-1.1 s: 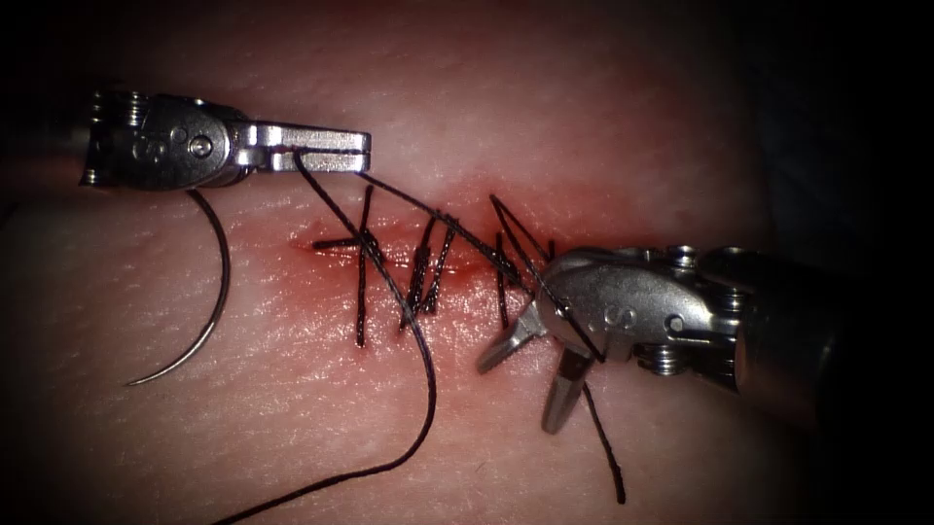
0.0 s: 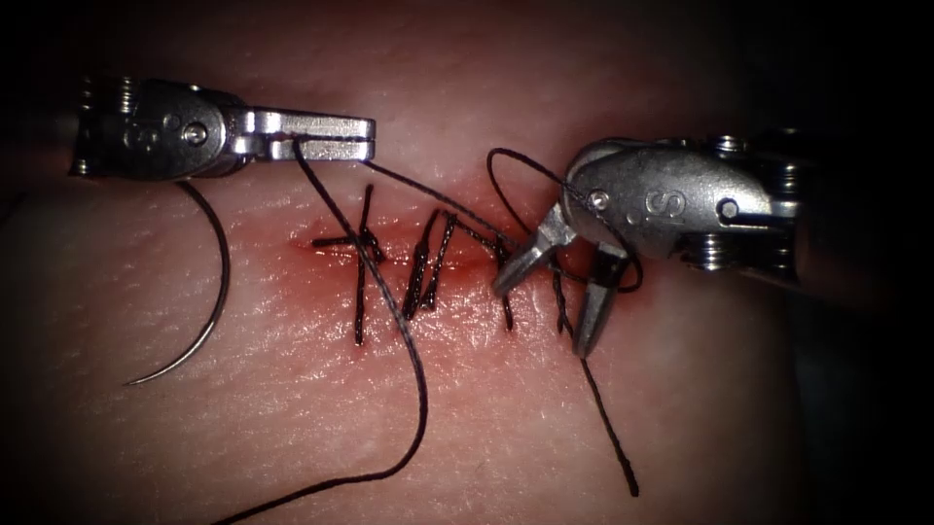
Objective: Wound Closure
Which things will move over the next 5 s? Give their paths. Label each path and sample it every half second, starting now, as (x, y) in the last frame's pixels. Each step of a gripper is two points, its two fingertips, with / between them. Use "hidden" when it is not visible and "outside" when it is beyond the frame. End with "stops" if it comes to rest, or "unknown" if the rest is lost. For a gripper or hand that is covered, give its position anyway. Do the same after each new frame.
black suture thread: (406, 321) (421, 314) (436, 306) (441, 312) (442, 315) (442, 320) (454, 328) (482, 341) (511, 354) (540, 351) (569, 324)
left gripper: (374, 130)/(374, 150) (387, 117)/(387, 137) (400, 104)/(400, 124) (404, 105)/(404, 127) (407, 112)/(406, 134) (404, 122)/(403, 143) (414, 172)/(412, 192) (443, 281)/(440, 302) (472, 391)/(468, 411) (489, 456)/(485, 477) outside
right gripper: (499, 292)/(581, 356) (515, 333)/(606, 386) (531, 375)/(632, 416) (560, 432)/(657, 464) (563, 461)/(657, 490) (585, 480)/(629, 495) (595, 468)/(610, 476) (587, 410)/(601, 418) (580, 353)/(593, 361) (569, 302)/(582, 311) (555, 261)/(566, 273)

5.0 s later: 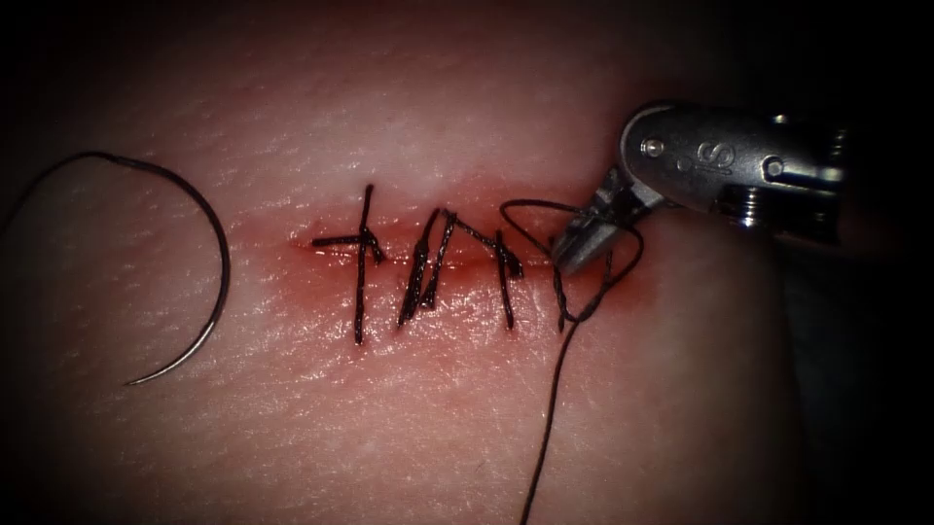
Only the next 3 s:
black suture thread: (569, 324) (566, 321) (561, 323) (557, 324) (553, 323) stops
curved suture needle: (190, 268) (190, 272) (187, 283) (188, 292) stops
right gripper: (555, 261)/(566, 273) (545, 234)/(555, 247) (532, 211)/(541, 225) (530, 199)/(539, 212) (528, 183)/(536, 196) (522, 165)/(529, 179) (517, 160)/(524, 175)

